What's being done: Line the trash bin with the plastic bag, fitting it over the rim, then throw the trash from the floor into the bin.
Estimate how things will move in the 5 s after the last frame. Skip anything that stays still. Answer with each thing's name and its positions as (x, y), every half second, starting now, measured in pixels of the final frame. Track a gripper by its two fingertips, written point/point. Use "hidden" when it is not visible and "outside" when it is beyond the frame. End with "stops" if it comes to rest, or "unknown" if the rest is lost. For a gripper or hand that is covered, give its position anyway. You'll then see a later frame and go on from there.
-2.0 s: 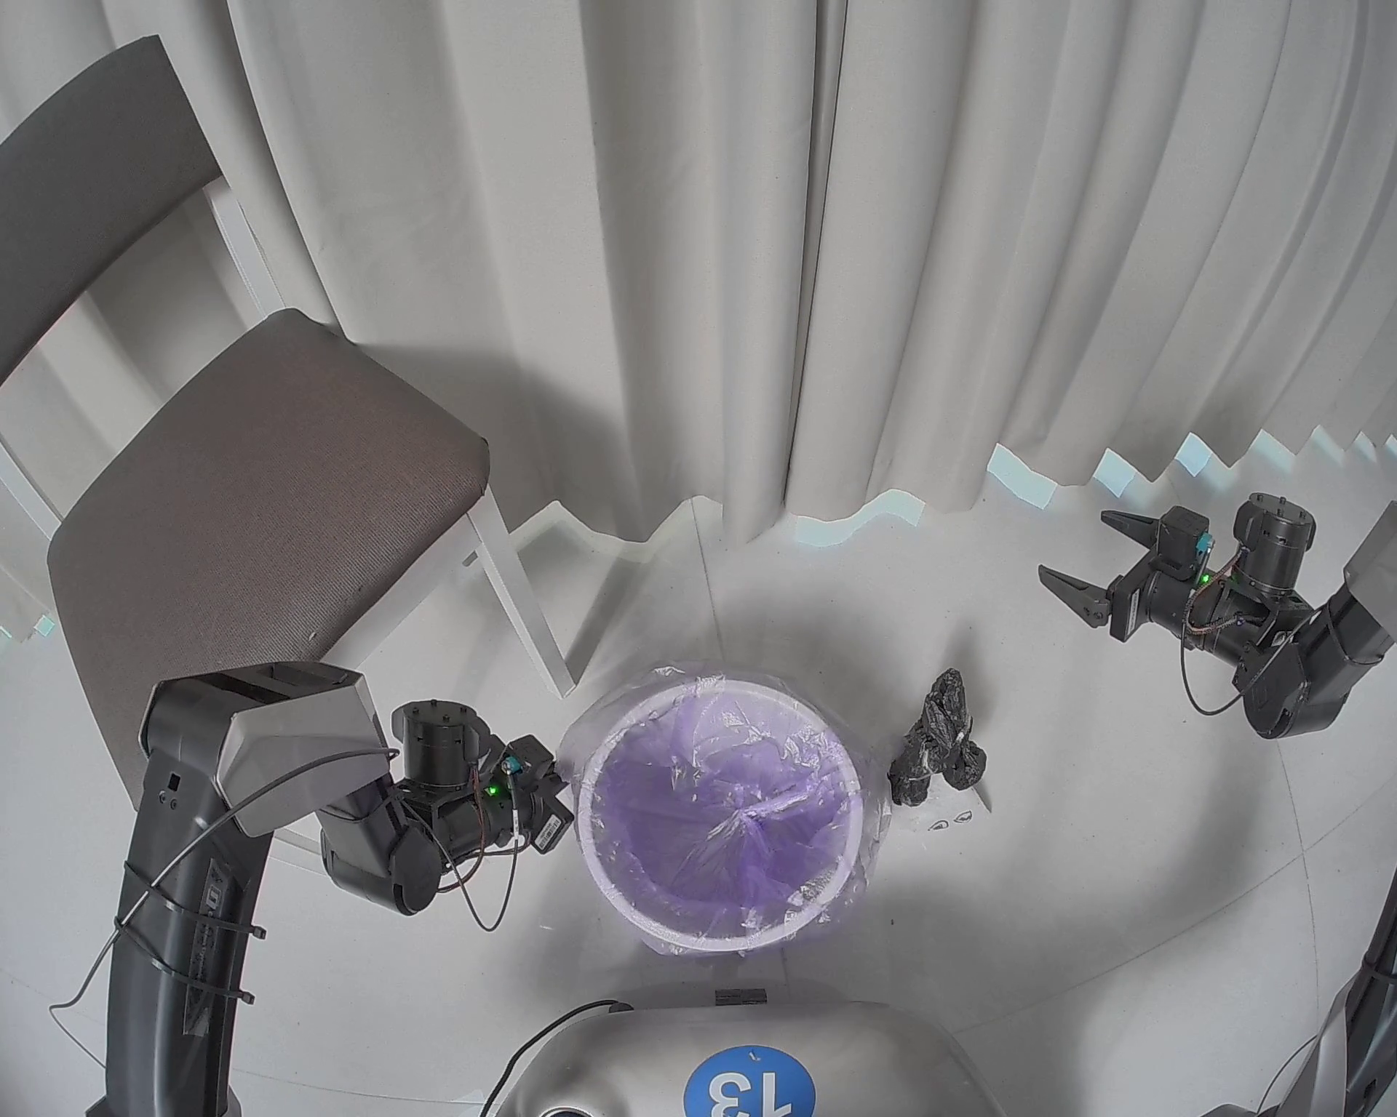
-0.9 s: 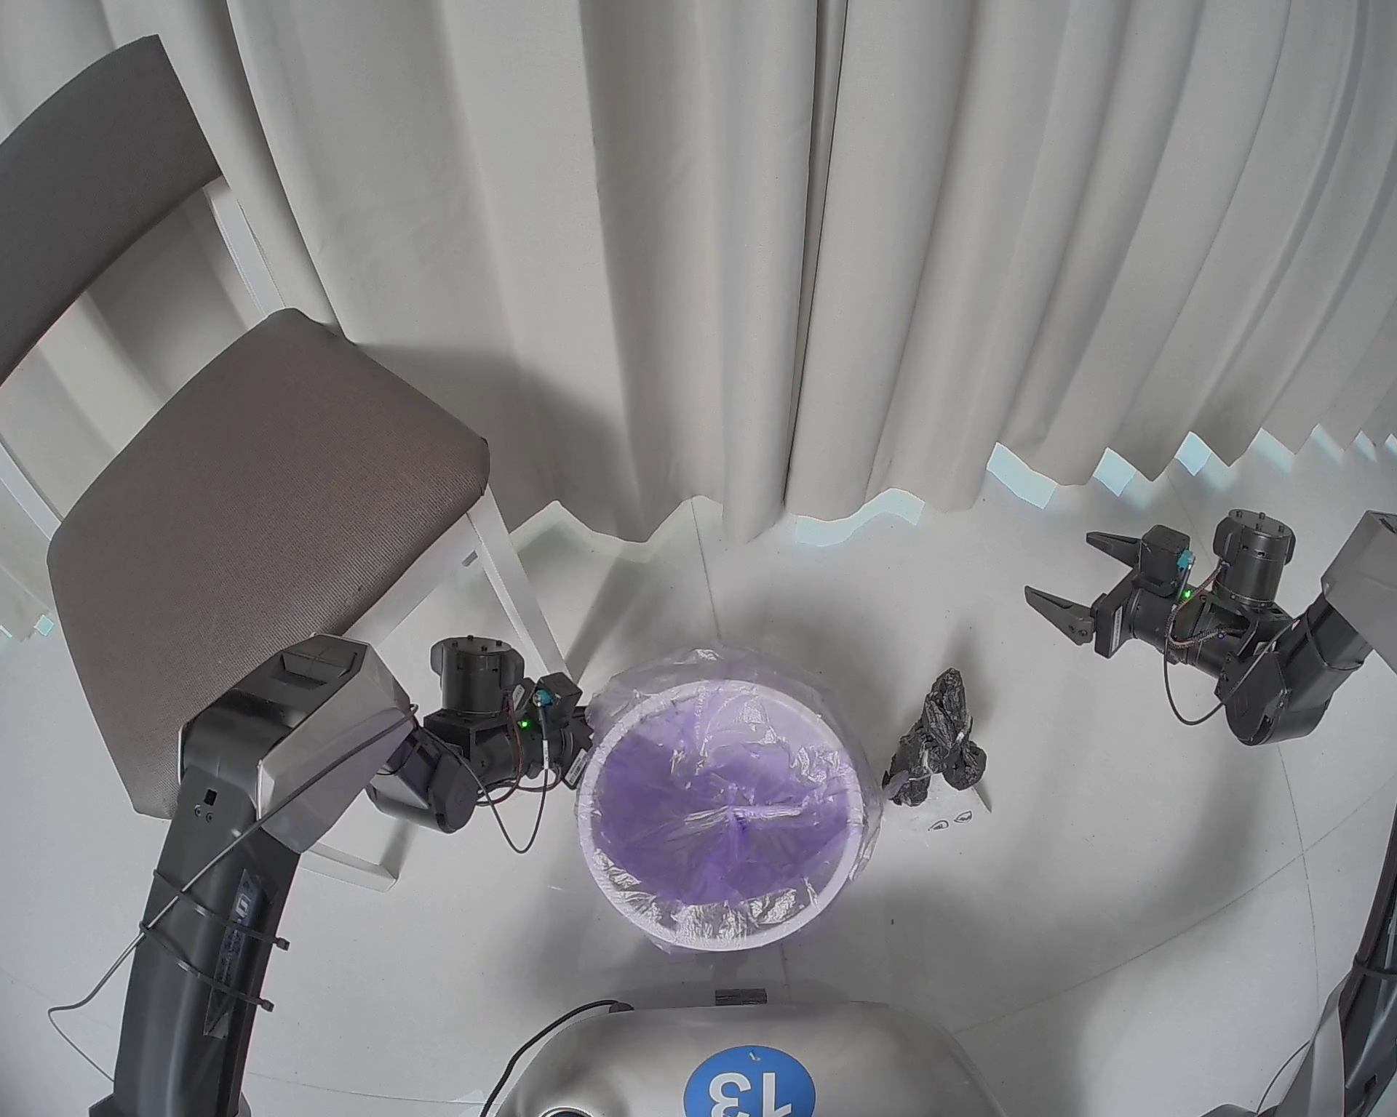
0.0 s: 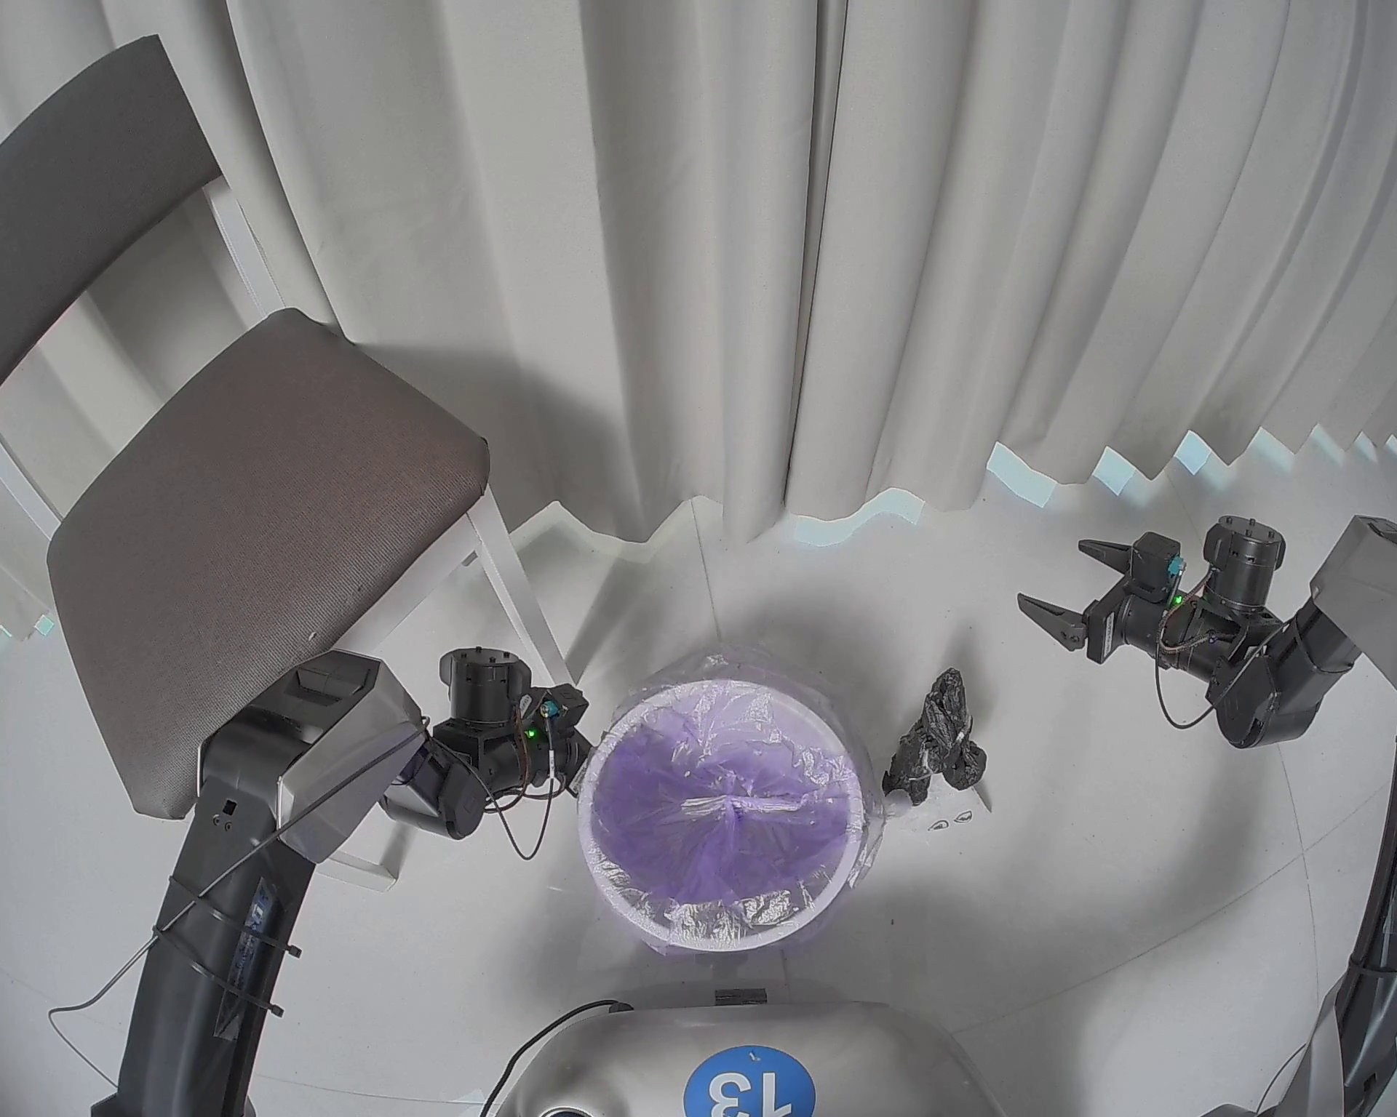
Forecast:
crumpled black plastic: (939, 742) (939, 742) (939, 742) (939, 742) (939, 742) (939, 742) (939, 742) (939, 742) (976, 710) (1022, 650) (1001, 528)
white printed wrapper: (943, 796) (943, 796) (943, 796) (943, 796) (943, 796) (943, 796) (943, 796) (943, 796) (981, 756) (1026, 693) (1008, 586)
robot's left gripper: (579, 697)/(636, 759) (508, 695)/(567, 768) (477, 646)/(547, 733) (485, 620)/(568, 712) (525, 581)/(625, 669) (507, 504)/(634, 574) (454, 496)/(588, 557) (425, 523)/(556, 576) (399, 553)/(522, 602) (387, 605)/(509, 651) (351, 607)/(478, 649)
robot's right gripper: (1024, 595)/(1083, 547) (1025, 597)/(1084, 549) (1033, 590)/(1092, 542) (1062, 558)/(1123, 510) (1135, 544)/(1200, 514) (1089, 631)/(1160, 616) (963, 721)/(1031, 701) (909, 722)/(973, 704) (950, 703)/(954, 702) (1042, 606)/(1046, 605) (1024, 458)/(1029, 455)

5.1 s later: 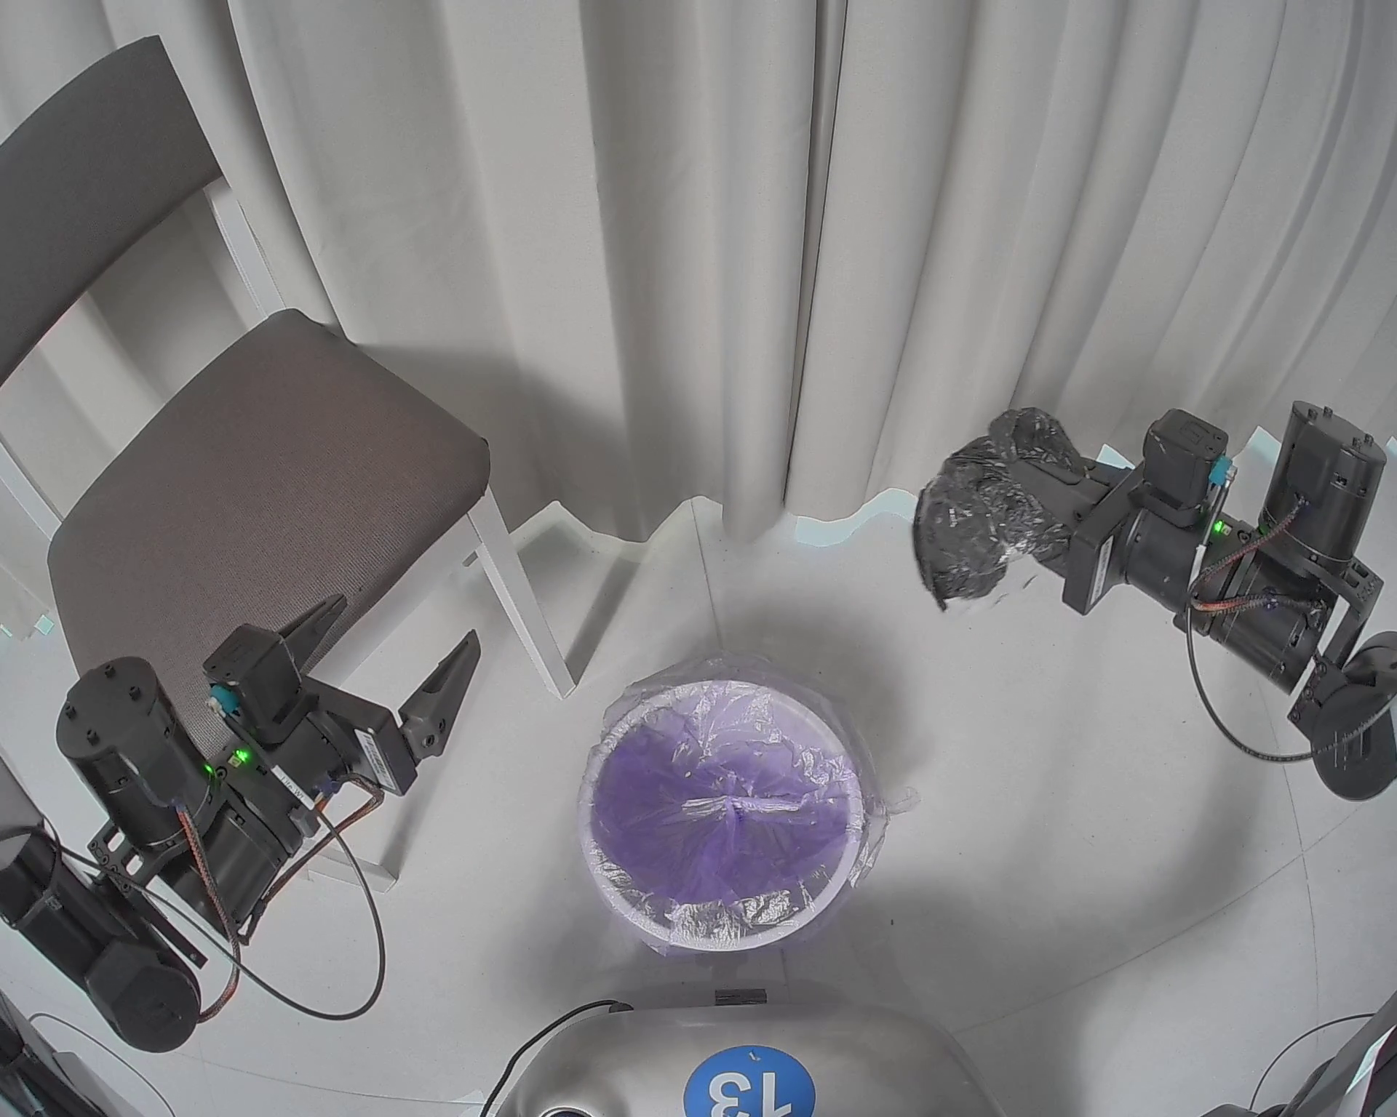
crumpled black plastic: (993, 504) (823, 659) (771, 735) (718, 812) (722, 793) (727, 775) (723, 786) (697, 833) (703, 829) (715, 828) (716, 812)
white printed wrapper: (1002, 565) (840, 705) (792, 775) (744, 844) (749, 834) (753, 824) (750, 833) (732, 856) (735, 851) (745, 851) (747, 844)
robot's left gripper: (345, 610)/(472, 653) (309, 596)/(437, 638) (291, 578)/(419, 617) (285, 569)/(413, 607) (269, 556)/(394, 588) (268, 557)/(392, 589) (270, 560)/(395, 591) (274, 561)/(398, 593) (285, 568)/(410, 601) (295, 578)/(419, 612) (297, 577)/(422, 611)
robot's right gripper: (995, 460)/(1000, 457) (805, 634)/(810, 629) (734, 732)/(739, 727) (711, 772)/(716, 767) (667, 769)/(672, 764) (710, 738)/(714, 735) (712, 758)/(716, 754) (679, 819)/(683, 815) (702, 779)/(706, 775) stops

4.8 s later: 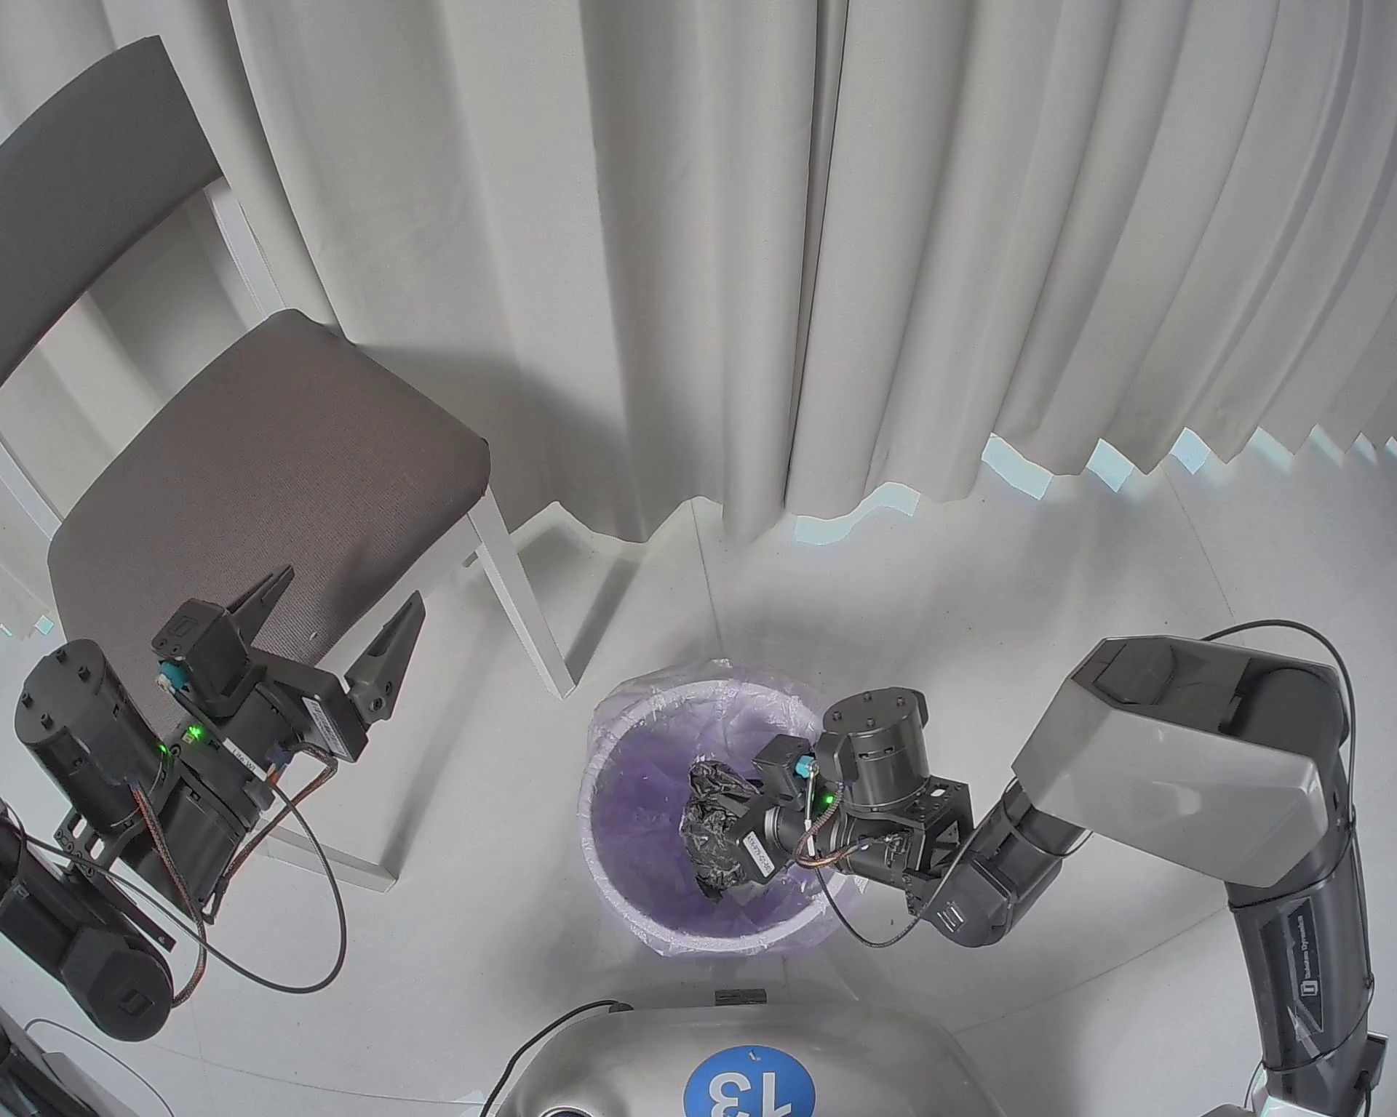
crumpled black plastic: (723, 827) (698, 819) (668, 831) stops
robot's left gripper: (297, 578)/(421, 612) (296, 576)/(421, 610) (296, 577)/(421, 612) (303, 592)/(427, 628) (360, 658)/(487, 714) (389, 680)/(521, 750) (286, 464)/(426, 483) (154, 385)/(275, 384) outside/(60, 337) outside outside
robot's right gripper: (715, 786)/(719, 783) (704, 781)/(708, 777) (671, 823)/(753, 745) (728, 770)/(815, 697) (863, 740)/(955, 675) (977, 717)/(1075, 681) (1054, 575)/(1155, 560) (1172, 490)/(1265, 484) (1390, 389)/outside outside outside

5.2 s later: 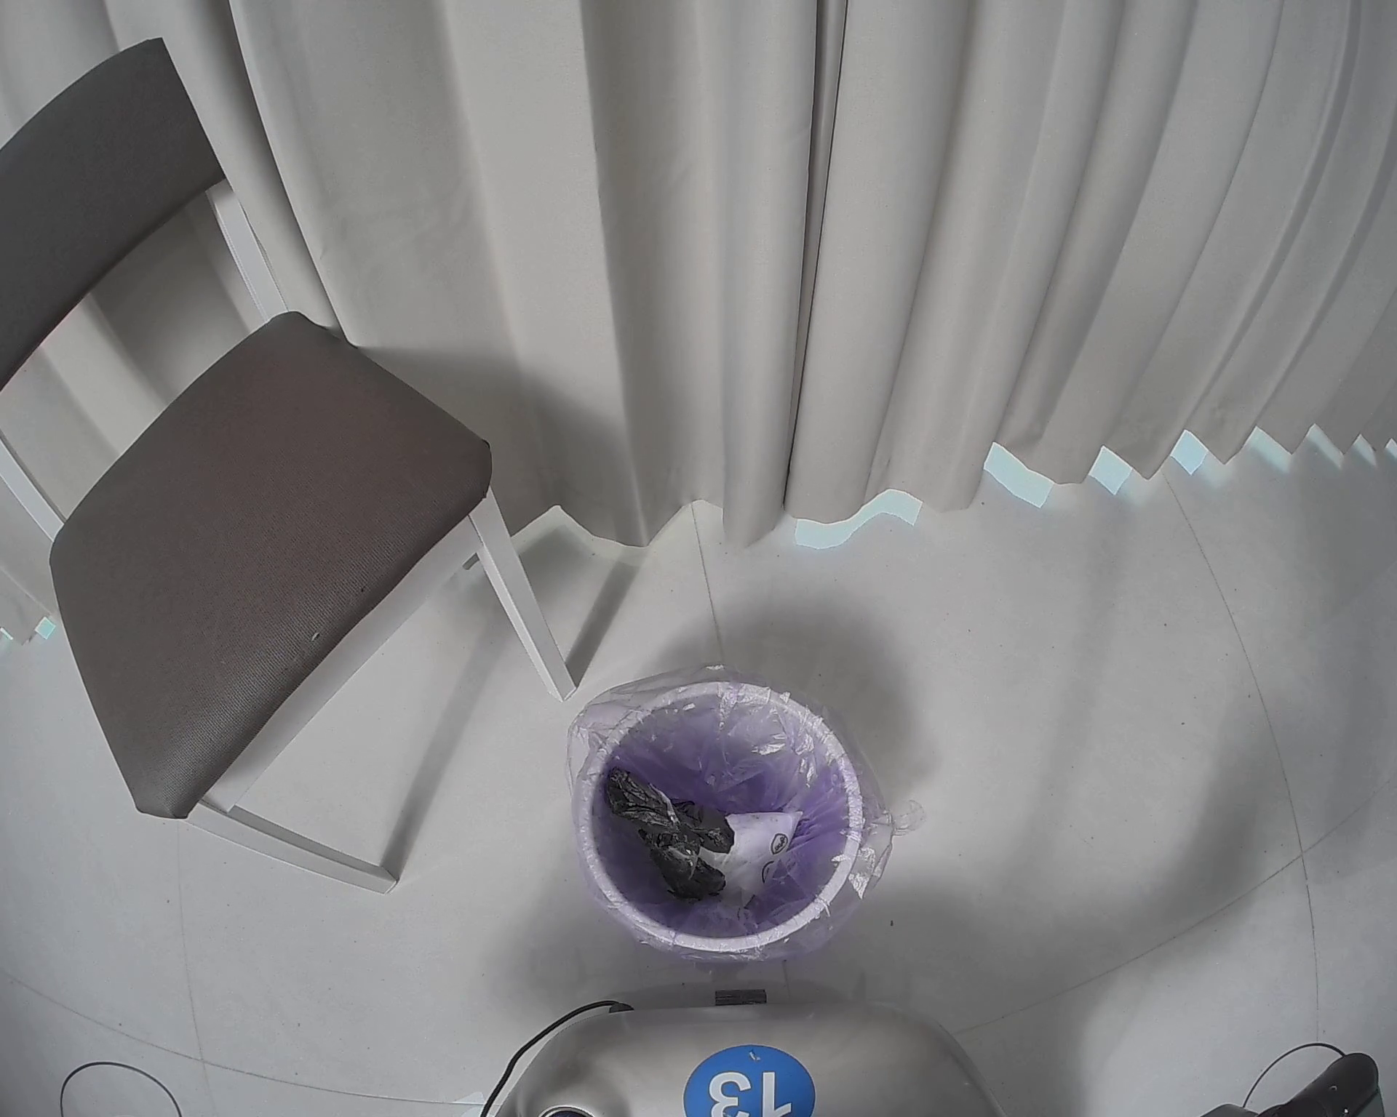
robot's left gripper: outside outside outside outside (41, 935)/(116, 946) (66, 938)/(161, 979) (67, 938)/(162, 980) (68, 939)/(161, 978) (68, 936)/(164, 980) (73, 937)/(172, 987) (73, 935)/(175, 989)
robot's right gripper: outside outside outside outside outside (1393, 895)/outside (1314, 945)/outside (1309, 946)/(1383, 889) (1313, 941)/(1385, 888) (1319, 934)/(1390, 886) (1311, 943)/(1386, 887)

